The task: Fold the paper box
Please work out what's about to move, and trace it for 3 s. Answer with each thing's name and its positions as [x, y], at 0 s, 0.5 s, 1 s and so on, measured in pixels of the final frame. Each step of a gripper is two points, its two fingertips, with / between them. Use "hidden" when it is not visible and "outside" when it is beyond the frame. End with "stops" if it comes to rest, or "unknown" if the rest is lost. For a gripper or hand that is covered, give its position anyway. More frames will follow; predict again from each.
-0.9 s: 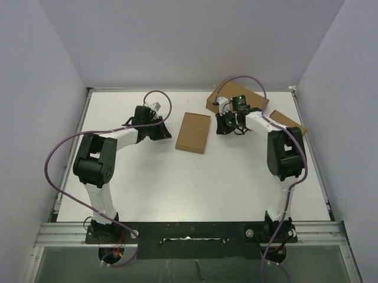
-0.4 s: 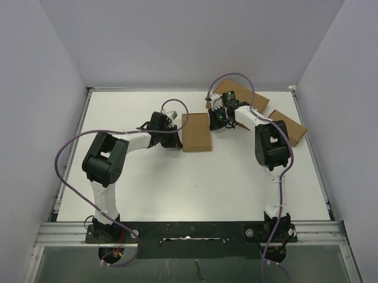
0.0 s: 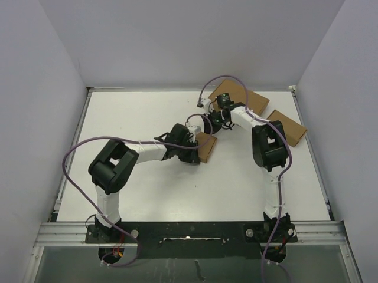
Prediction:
robot's left gripper: [197, 161]/[199, 162] [170, 142]/[182, 144] [162, 138]/[173, 136] [172, 146]/[179, 144] [177, 156]/[185, 155] [160, 136]/[174, 136] [136, 103]/[154, 106]
robot's right gripper: [205, 134]/[206, 133] [219, 129]/[222, 126] [213, 149]/[221, 148] [212, 147]/[219, 147] [217, 147]/[222, 146] [228, 136]/[236, 130] [255, 95]/[275, 77]

